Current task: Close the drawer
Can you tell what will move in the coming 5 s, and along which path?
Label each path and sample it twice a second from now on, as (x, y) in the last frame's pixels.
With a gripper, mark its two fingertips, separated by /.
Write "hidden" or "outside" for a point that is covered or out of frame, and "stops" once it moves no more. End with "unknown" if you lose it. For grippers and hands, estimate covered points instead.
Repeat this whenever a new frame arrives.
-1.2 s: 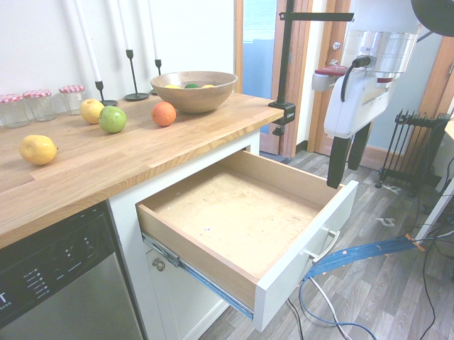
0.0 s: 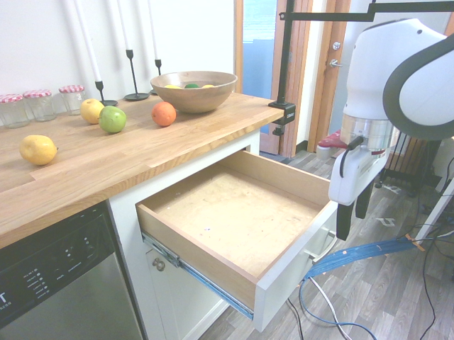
white-fronted wooden drawer: (243, 222) (243, 222) (243, 222) (243, 222) (243, 222) (243, 222) (242, 222) (232, 217) (215, 207) (196, 197) (183, 189)
gripper: (358, 212)/(343, 230) (366, 234)/(352, 253) (357, 248)/(346, 269) (346, 257)/(335, 279) (343, 257)/(335, 274) (341, 259)/(337, 266) (335, 261)/(335, 261) (321, 253)/(321, 253) (298, 237)/(297, 237) (268, 224)/(268, 224) (247, 214)/(247, 214)

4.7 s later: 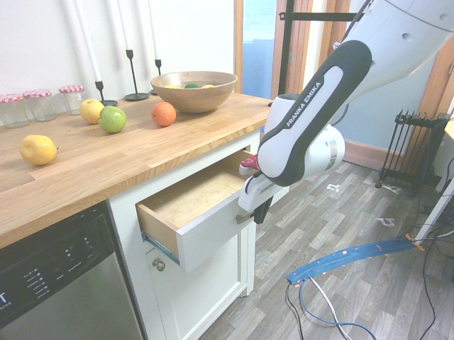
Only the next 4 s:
white-fronted wooden drawer: (189, 193) (178, 186) (172, 183) (168, 180) stops
gripper: (259, 219)/(259, 219) (241, 213)/(241, 213) (226, 207)/(226, 207) (218, 207)/(218, 207) (218, 208)/(218, 208) (222, 210)/(222, 210) (251, 218)/(251, 218) (274, 203)/(274, 203) (314, 210)/(311, 213)

